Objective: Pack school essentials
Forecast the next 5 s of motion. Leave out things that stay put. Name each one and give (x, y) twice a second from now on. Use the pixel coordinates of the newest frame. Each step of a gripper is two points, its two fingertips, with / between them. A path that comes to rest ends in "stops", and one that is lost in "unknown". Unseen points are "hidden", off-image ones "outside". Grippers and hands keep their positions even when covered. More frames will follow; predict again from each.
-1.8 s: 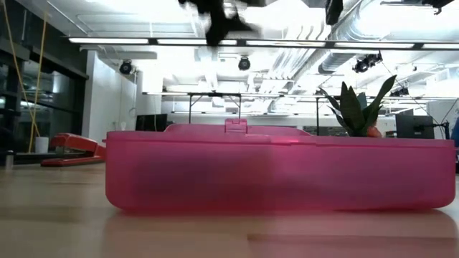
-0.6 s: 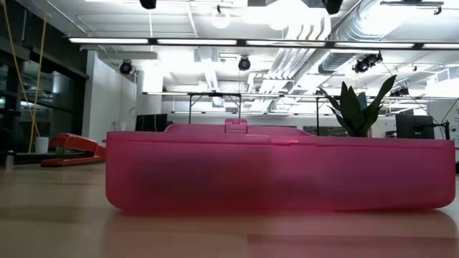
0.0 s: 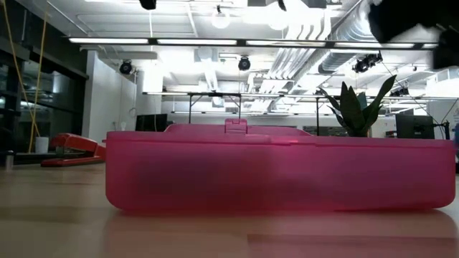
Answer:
robot's right gripper: outside outside outside outside (334, 15)/(334, 15) outside outside (316, 101)/(316, 101) (332, 99)/(321, 121) outside outside

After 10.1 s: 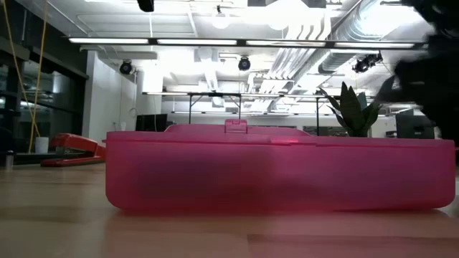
yellow plastic ruler: hidden (374, 125) (292, 40) (259, 4) (265, 20) (278, 69) (288, 115) (296, 132) (297, 135) hidden hidden
robot's right gripper: outside (354, 117)/(354, 117) (263, 12)/(263, 12) outside outside (263, 73)/(262, 73) (274, 91)/(274, 91) (280, 128)/(280, 128) (285, 124)/(277, 132) (328, 88)/(321, 99) (292, 2)/(291, 14)

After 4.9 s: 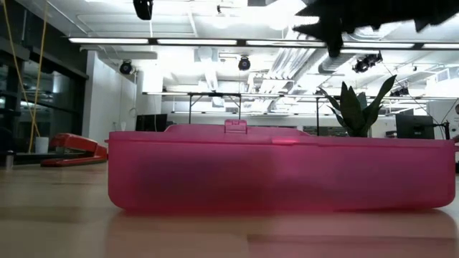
robot's left gripper: outside outside outside outside (138, 20)/(138, 20) (118, 42)/(118, 42) (113, 41)/(113, 41) stops
robot's right gripper: (294, 18)/(293, 30) outside outside outside outside outside outside (351, 25)/(351, 25) (357, 60)/(357, 60) (357, 65)/(357, 65) (357, 65)/(357, 65)

